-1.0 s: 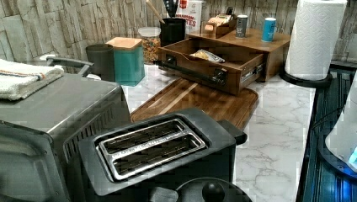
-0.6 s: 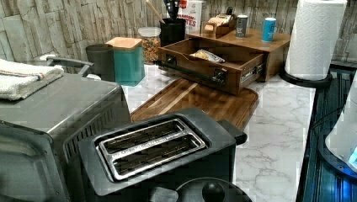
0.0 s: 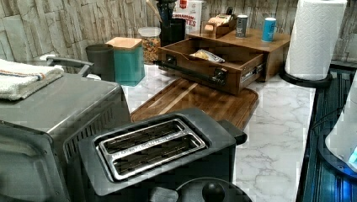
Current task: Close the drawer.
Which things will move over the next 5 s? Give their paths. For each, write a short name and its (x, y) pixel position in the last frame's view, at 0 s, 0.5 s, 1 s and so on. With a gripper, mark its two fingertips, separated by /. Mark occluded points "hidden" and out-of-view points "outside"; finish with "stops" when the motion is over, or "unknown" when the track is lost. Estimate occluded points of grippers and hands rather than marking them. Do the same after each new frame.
wooden drawer with black handle: (208, 63) (208, 63) (208, 63) (208, 63) (208, 63) (210, 61) (217, 58) (227, 54) (233, 51) stops
yellow and white snack packet: (208, 56) (208, 56) (208, 56) (208, 56) (208, 56) (210, 55) (216, 53) hidden hidden hidden hidden
black robot gripper: (166, 26)/(169, 25) (158, 38)/(162, 37) (159, 76)/(162, 76) (164, 79)/(167, 78) (168, 81)/(172, 81) (175, 79)/(179, 79) (185, 74)/(188, 74) (196, 67)/(200, 67) (206, 62)/(209, 62) stops

